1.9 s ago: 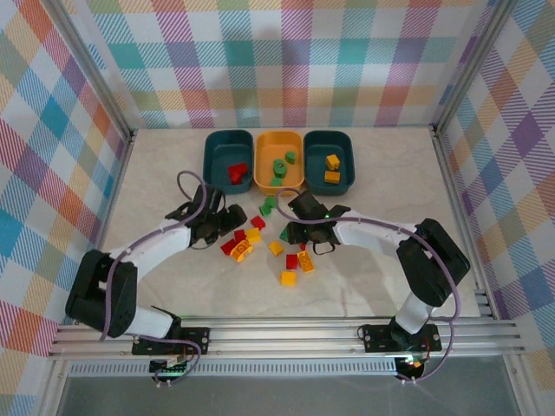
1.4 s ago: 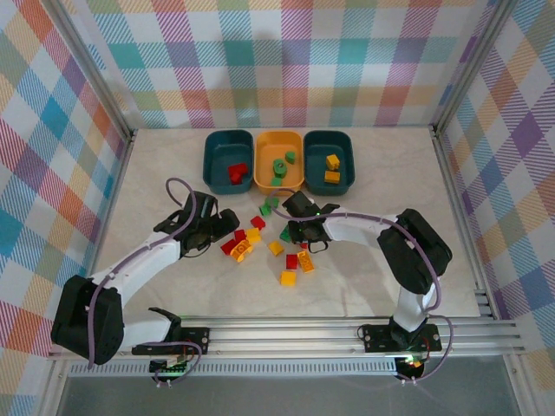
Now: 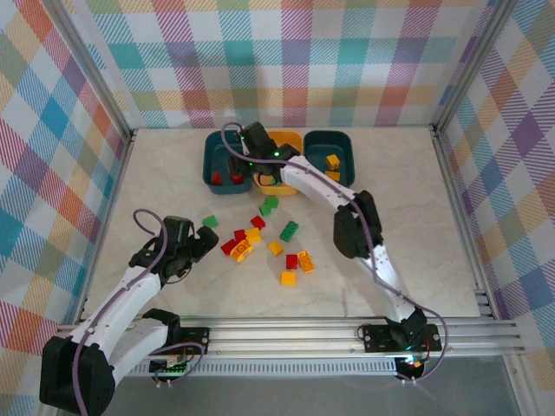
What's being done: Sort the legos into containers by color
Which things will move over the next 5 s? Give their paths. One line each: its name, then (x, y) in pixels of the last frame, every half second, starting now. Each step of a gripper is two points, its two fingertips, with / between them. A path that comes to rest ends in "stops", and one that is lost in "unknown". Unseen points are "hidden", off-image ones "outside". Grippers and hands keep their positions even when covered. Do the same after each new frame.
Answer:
long yellow lego brick: (305, 261) (305, 261) hidden hidden hidden hidden hidden hidden hidden hidden (317, 170)
robot's left gripper: (188, 260)/(210, 239) (225, 233)/(247, 219) (234, 227)/(256, 213) (233, 226)/(255, 213) (232, 226)/(255, 212) (223, 219)/(248, 204) (204, 240)/(227, 220) (205, 238)/(228, 219) (222, 239)/(245, 227) (213, 234)/(237, 221) (185, 256)/(207, 235)
robot's right gripper: (233, 165)/(249, 160) (288, 228)/(307, 222) (296, 271)/(314, 262) (300, 267)/(313, 260) (305, 249)/(313, 245) (319, 201)/(327, 200) (321, 163)/(329, 164) (319, 164)/(338, 164) (287, 247)/(305, 241) (288, 257)/(296, 254) (239, 184)/(248, 183)

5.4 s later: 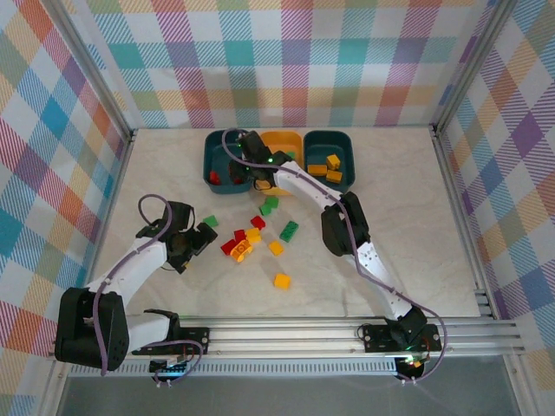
square green lego brick: (210, 222) hidden hidden (208, 224) (212, 223) hidden (280, 172) stops
robot's left gripper: (189, 261)/(210, 239) (193, 246)/(212, 226) (197, 226)/(214, 215) (200, 226)/(211, 221) (224, 199)/(235, 194) (268, 166)/(280, 162) (268, 161)/(291, 154) (201, 238)/(225, 221) (202, 234)/(227, 219) (210, 230)/(235, 215) (212, 230)/(237, 215)
robot's right gripper: (234, 169)/(245, 168) (234, 169)/(252, 165) (273, 207)/(292, 202) (283, 212)/(303, 207) (294, 221)/(314, 217) (315, 225)/(338, 225) (300, 235)/(323, 235) (268, 227)/(290, 230) (273, 224)/(293, 227) (283, 217)/(308, 218) (289, 224)/(300, 226)

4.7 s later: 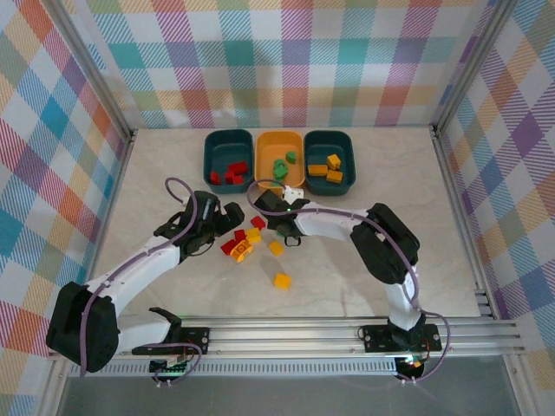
long green lego brick: (284, 228) hidden hidden hidden hidden (295, 181) stops
small green lego brick: hidden hidden hidden (265, 210) (265, 210) (265, 210) (264, 211) hidden hidden (266, 172) (267, 169)
robot's left gripper: (211, 229)/(236, 214) (213, 231)/(238, 217) (236, 232)/(260, 222) (238, 231)/(263, 222) (248, 216)/(271, 208) (255, 211)/(271, 207) (258, 211)/(265, 209) (264, 197)/(270, 195) (272, 157)/(280, 155) (256, 156)/(279, 150) (205, 233)/(231, 217)
robot's right gripper: (280, 218)/(302, 221) (290, 224)/(297, 225) (287, 149)/(295, 150) (273, 158)/(289, 158) (296, 166)/(317, 166) (316, 200)/(336, 202) (318, 203)/(338, 205) (318, 203)/(338, 205) (318, 205)/(338, 207) (307, 208)/(329, 210) (265, 207)/(288, 208)

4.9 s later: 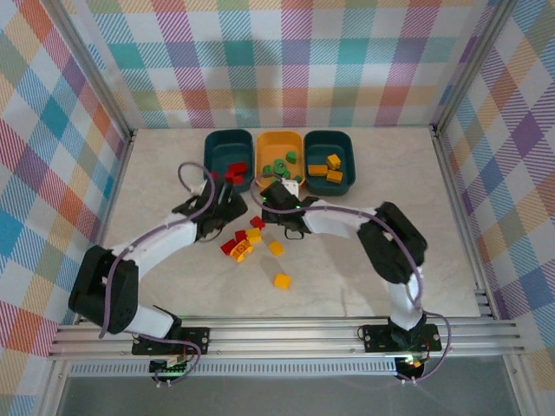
robot's left gripper: (212, 219)/(237, 204) (198, 229)/(224, 212) (199, 231)/(225, 215) (211, 238)/(236, 224) (221, 238)/(246, 226) (205, 234)/(231, 218) (204, 235)/(228, 216) (205, 234)/(229, 216) (206, 226)/(230, 207) (206, 231)/(232, 214) (241, 223)/(264, 212)
robot's right gripper: (271, 210)/(293, 211) (264, 200)/(281, 202) (270, 207)/(280, 208) (271, 178)/(282, 178) (265, 164)/(284, 164) (254, 224)/(277, 217) (264, 277)/(288, 267) (272, 288)/(289, 272) (277, 277)/(284, 270) (313, 177)/(323, 176) (324, 164)/(342, 163)

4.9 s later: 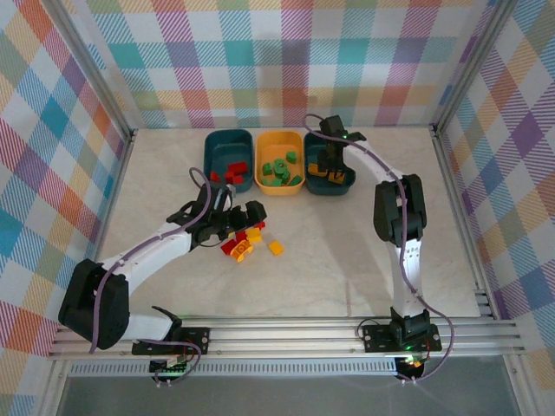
small yellow lego brick: (276, 248) (276, 248) (276, 248) hidden hidden hidden hidden (334, 169) stops
large yellow lego piece: (242, 250) (242, 250) (242, 250) (242, 250) (242, 250) (242, 250) (246, 254) (248, 255) hidden hidden (329, 179)
robot's left gripper: (239, 226)/(263, 215) (212, 223)/(236, 206) (199, 241)/(223, 222) (202, 241)/(226, 223) (226, 240)/(252, 232) (235, 243)/(261, 238) (242, 251)/(268, 247) (241, 256)/(255, 254) (274, 232)/(283, 232) (326, 168)/(335, 167) (319, 164)/(336, 162)
robot's right gripper: (325, 166)/(342, 165) (271, 200)/(291, 192) (268, 248)/(284, 239) (279, 230)/(286, 226) (332, 162)/(340, 162) (326, 164)/(345, 167) (328, 170)/(347, 173) (327, 194)/(346, 197) (352, 232)/(373, 240) (355, 232)/(376, 243) (352, 228)/(374, 239)

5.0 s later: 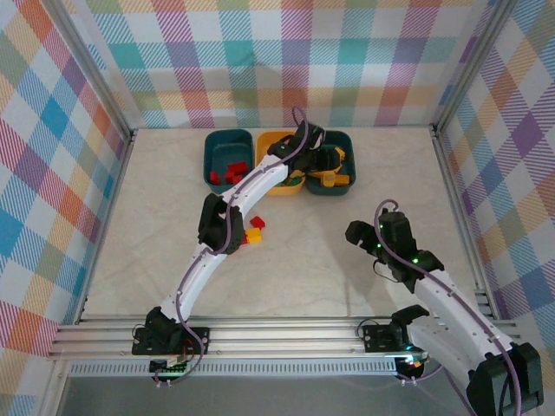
square yellow lego brick: (253, 235) (253, 235) (253, 235) hidden hidden hidden hidden (334, 166) stops
red lego brick: (258, 223) (258, 223) hidden hidden (258, 223) (258, 223) (258, 223) (259, 223) (262, 224) (272, 227) (274, 227)
robot's left gripper: (319, 164)/(336, 162) (263, 165)/(287, 157) (194, 241)/(218, 223) (198, 243)/(221, 225) (198, 241)/(221, 223) (218, 228)/(241, 215) (237, 222)/(263, 217) (251, 221)/(270, 217) (255, 223)/(275, 220) (271, 222)/(284, 221) (272, 223)/(284, 224)
robot's right gripper: (352, 229)/(374, 239) (286, 230)/(309, 228) (245, 235)/(266, 229) (252, 237)/(264, 234) (259, 235)/(269, 233) (316, 171)/(326, 172) (323, 155)/(343, 159) (318, 184)/(339, 186) (318, 189)/(338, 192) (319, 192)/(339, 195) (321, 193)/(341, 196)

